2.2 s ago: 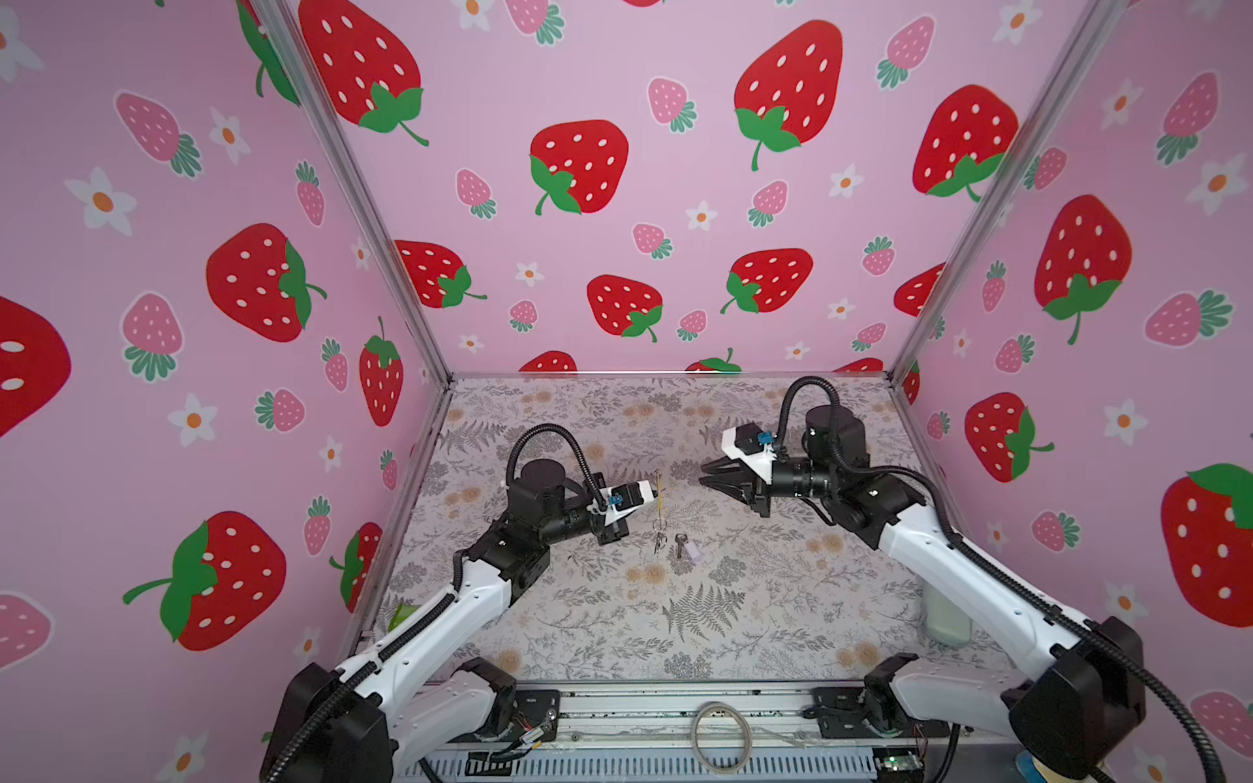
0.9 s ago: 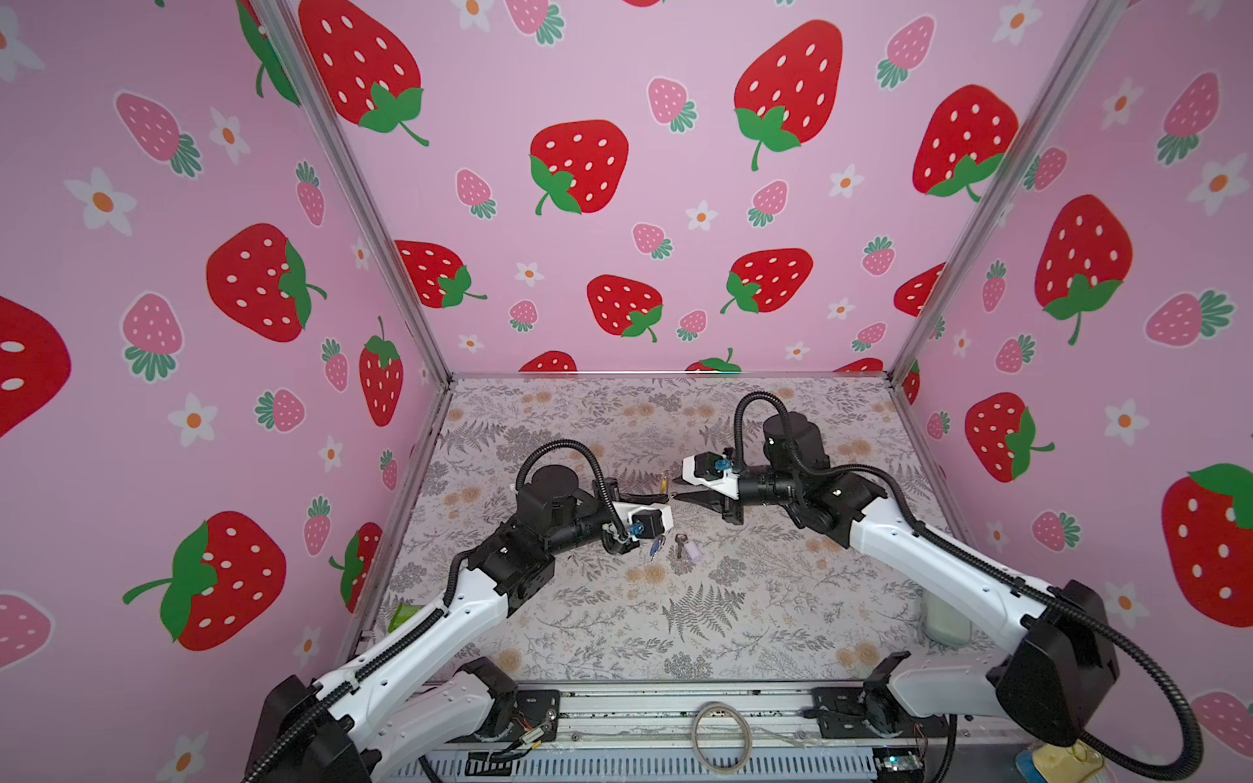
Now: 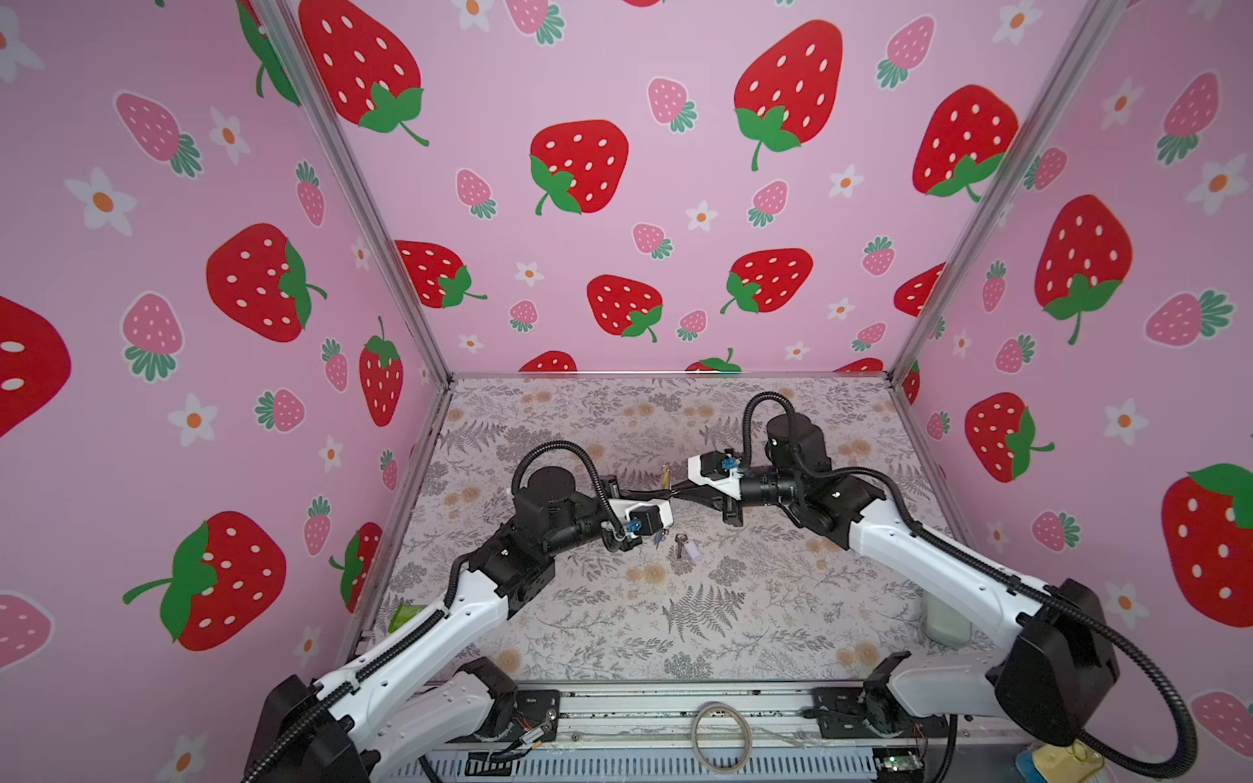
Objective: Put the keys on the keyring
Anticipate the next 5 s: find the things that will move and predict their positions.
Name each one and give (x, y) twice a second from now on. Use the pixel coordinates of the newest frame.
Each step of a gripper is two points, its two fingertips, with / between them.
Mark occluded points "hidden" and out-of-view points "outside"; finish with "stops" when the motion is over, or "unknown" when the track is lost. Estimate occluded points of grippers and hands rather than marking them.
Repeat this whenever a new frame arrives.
metal keyring with yellow sleeve: (666, 495) (668, 497) (673, 495) (677, 490) (676, 485) (678, 473) (683, 456) stops
key with blue tag: (660, 538) (667, 540) (674, 533) (677, 524) (676, 519) (669, 507) (668, 493) (669, 504) (676, 509) (685, 512) (692, 502)
robot's left gripper: (669, 493)/(669, 493) (669, 494)/(669, 494) (665, 482)/(668, 496) (673, 470)/(675, 485) (679, 479)/(679, 484) (680, 469)/(680, 469) (685, 453)/(685, 453) (688, 452)/(688, 452) (689, 455)/(689, 455) (689, 457)/(689, 457) (675, 453)/(679, 468)
robot's right gripper: (671, 494)/(671, 491) (673, 494)/(673, 494) (680, 483)/(680, 483) (683, 487)/(683, 487) (682, 484)/(682, 484) (689, 480)/(691, 471) (688, 466)/(690, 457) (689, 456)/(691, 448) stops

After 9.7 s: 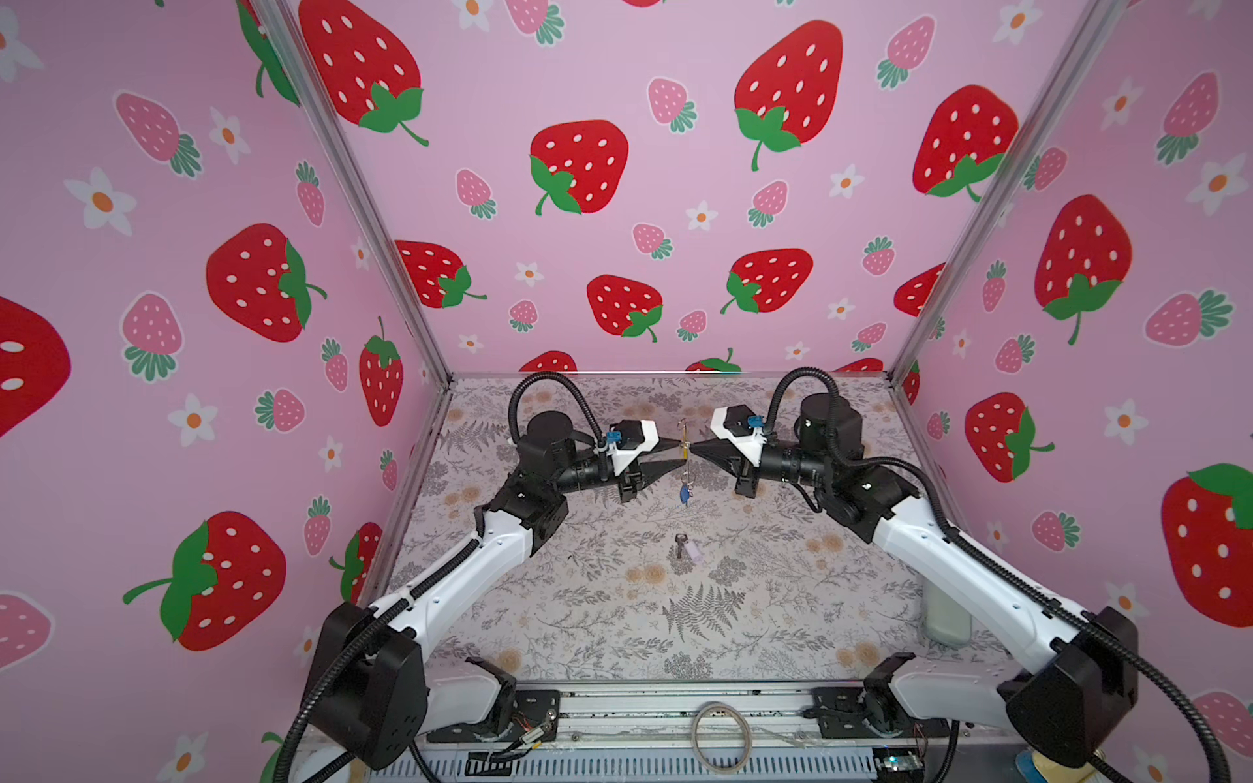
metal keyring with yellow sleeve: (687, 450) (686, 457) (689, 462) (685, 466) (682, 467) (681, 466) (680, 465) (681, 464) (683, 469) stops
key with blue tag: (685, 495) (675, 500) (677, 503) (679, 510) (684, 513) (682, 510) (684, 509) (685, 509) (688, 515) stops
robot's left gripper: (680, 445)/(685, 461) (669, 446)/(674, 465) (669, 455)/(674, 473) (677, 456)/(681, 472) (683, 458)/(685, 469) (684, 456)/(686, 466) (684, 457)/(686, 464) (685, 460)/(685, 460) (688, 467)/(688, 467) stops
robot's right gripper: (692, 447)/(692, 447) (693, 453)/(693, 453) (696, 455)/(696, 455) (694, 459)/(694, 459) (694, 460)/(694, 460) (693, 461)/(693, 461) (693, 462)/(693, 462) (693, 465)/(696, 453) (699, 459)/(703, 448) (694, 474)/(697, 463) (692, 470)/(693, 468)

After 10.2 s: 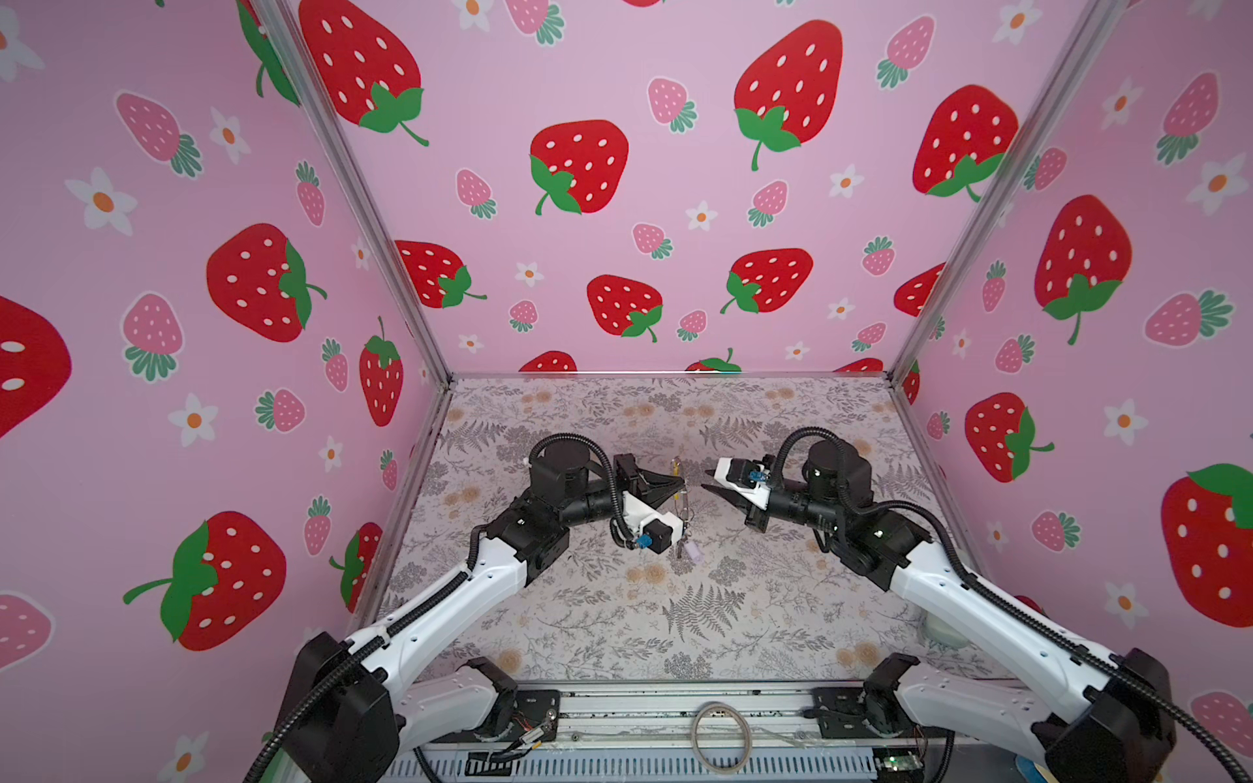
metal keyring with yellow sleeve: (681, 489) (674, 495) (659, 502) (638, 507) (640, 507) (639, 507) (638, 507) (638, 506) (640, 509) (647, 518) (654, 515)
key with blue tag: (681, 534) (675, 538) (662, 543) (644, 547) (644, 546) (644, 545) (644, 544) (644, 544) (646, 547) (651, 555) (655, 552)
key with lilac tag: (685, 548) (685, 548) (685, 548) (685, 548) (685, 548) (685, 548) (683, 540) (683, 532) (689, 526) (697, 515) (693, 514)
robot's left gripper: (682, 482)/(682, 482) (681, 480)/(681, 480) (654, 492)/(654, 492) (637, 498)/(637, 498) (637, 496)/(637, 496) (637, 496)/(637, 496) (637, 496)/(637, 496) (636, 495)/(636, 495) (637, 496)/(637, 496) (644, 513)/(644, 513) (654, 513)/(654, 513)
robot's right gripper: (704, 483)/(707, 472) (703, 486)/(707, 476) (704, 523)/(707, 513) (692, 537)/(693, 527) (684, 547)/(685, 539) (679, 544)/(681, 536) (680, 538)/(680, 538) (678, 525)/(678, 525) (691, 511)/(691, 511) stops

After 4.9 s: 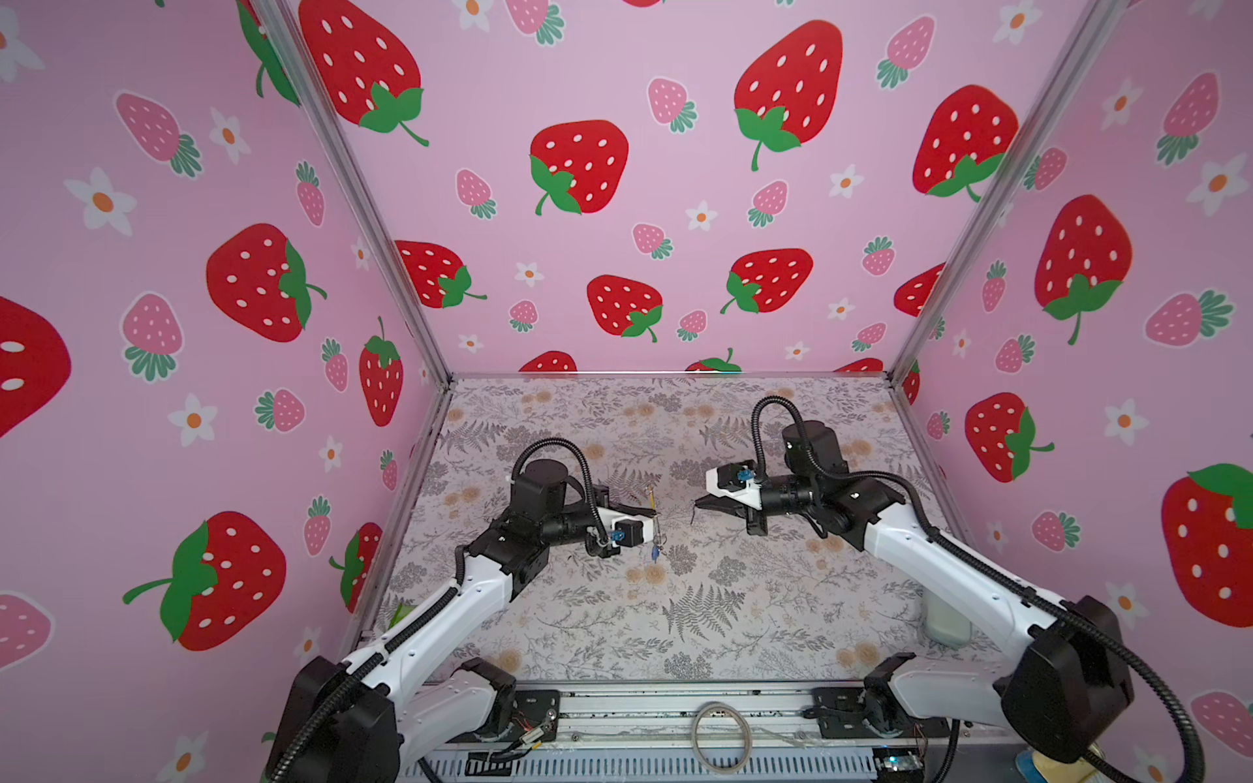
key with lilac tag: (693, 513) (693, 523) (720, 534) (715, 560) (698, 560) (687, 558) stops
robot's right gripper: (698, 503)/(698, 503) (691, 514)/(691, 514) (723, 525)/(723, 525) (718, 553)/(718, 553) (692, 556)/(692, 556) (680, 556)/(680, 554) (678, 544)/(678, 533) (685, 555)/(685, 541) stops

